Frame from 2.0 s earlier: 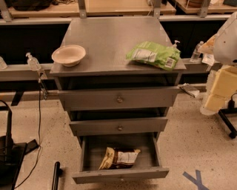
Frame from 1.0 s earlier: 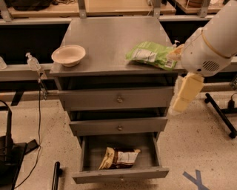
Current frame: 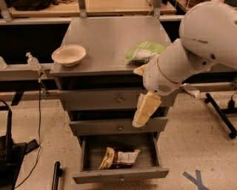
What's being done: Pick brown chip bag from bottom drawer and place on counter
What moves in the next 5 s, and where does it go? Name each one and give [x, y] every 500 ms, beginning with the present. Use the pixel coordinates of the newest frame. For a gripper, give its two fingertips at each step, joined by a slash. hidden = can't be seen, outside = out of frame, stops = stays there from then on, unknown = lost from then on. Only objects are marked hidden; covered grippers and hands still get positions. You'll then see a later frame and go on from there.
robot gripper: [134, 71]/[137, 125] [124, 98]/[126, 145] [119, 112]/[117, 154] [118, 116]/[112, 155] [126, 116]/[124, 153] [137, 116]/[138, 151] [143, 118]/[143, 150] [139, 128]/[141, 159] [136, 138]/[139, 168] [131, 144]/[135, 173] [122, 142]/[126, 169]

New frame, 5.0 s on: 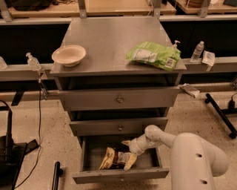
brown chip bag: [119, 158] [118, 158] [118, 157] [116, 156] [113, 153] [113, 152] [115, 150] [115, 147] [115, 138] [117, 126] [117, 115]
robot gripper: [122, 142]/[126, 169] [119, 144]/[121, 165] [116, 145]/[116, 160] [115, 146]/[113, 156] [117, 145]/[114, 153] [119, 144]/[117, 153] [122, 141]/[120, 151] [123, 138]/[121, 148] [124, 130]/[121, 139] [127, 117]/[124, 127] [129, 104]/[125, 116]

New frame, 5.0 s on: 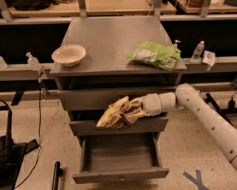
brown chip bag: [117, 115] [115, 108] [113, 103] [116, 85] [122, 60] [124, 34] [121, 33] [120, 30] [117, 27] [115, 24] [114, 21]
robot gripper: [129, 104]/[125, 116] [128, 96]/[123, 109] [126, 89]/[122, 105] [131, 69]/[126, 88] [142, 41]/[136, 63] [148, 10]/[137, 37] [143, 10]/[133, 36] [139, 10]/[130, 32] [134, 9]/[126, 29] [130, 8]/[123, 27] [128, 6]/[122, 24]

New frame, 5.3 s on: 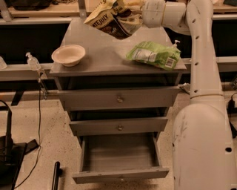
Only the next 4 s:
brown chip bag: [114, 19] [113, 18] [111, 20] [110, 23] [110, 32] [111, 39] [115, 40] [122, 43] [121, 43]
robot gripper: [126, 4]/[121, 22] [123, 4]/[119, 21] [121, 8]/[118, 24] [119, 9]/[116, 25] [122, 4]/[118, 33] [125, 0]/[121, 39] [134, 0]/[127, 40] [147, 0]/[139, 41] [148, 0]/[139, 41]

